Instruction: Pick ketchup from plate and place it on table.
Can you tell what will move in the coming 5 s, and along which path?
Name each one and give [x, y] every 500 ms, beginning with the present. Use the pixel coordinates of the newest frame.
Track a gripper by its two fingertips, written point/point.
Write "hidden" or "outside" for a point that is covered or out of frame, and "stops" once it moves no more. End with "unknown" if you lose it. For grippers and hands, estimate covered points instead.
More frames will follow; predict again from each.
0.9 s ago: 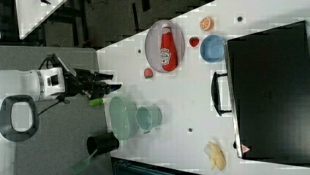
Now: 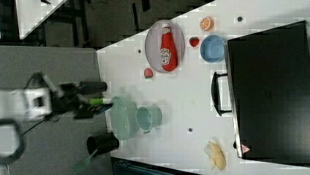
red ketchup bottle: [168, 50] [168, 50] [168, 50] [168, 50] [168, 48] [168, 46] [168, 44] [163, 45] [146, 55] [129, 65] [135, 75]
black robot gripper: [113, 104]/[104, 95] [136, 90]/[127, 84] [159, 76]/[151, 74] [168, 59]/[162, 58] [171, 56]/[165, 55] [174, 53]/[168, 52] [177, 50]/[172, 49] [172, 52]/[167, 51] [156, 63]/[151, 62] [140, 75]/[133, 74] [146, 86]/[139, 84]

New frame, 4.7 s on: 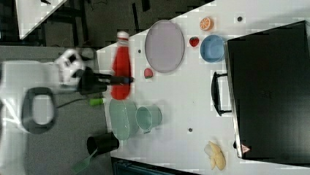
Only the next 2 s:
red ketchup bottle: [122, 69] [146, 80] [170, 90] [185, 96] [190, 96]
black robot gripper: [133, 80]/[126, 79] [156, 90]/[149, 88] [178, 100]/[172, 97] [185, 102]/[177, 98] [172, 95]/[158, 88]

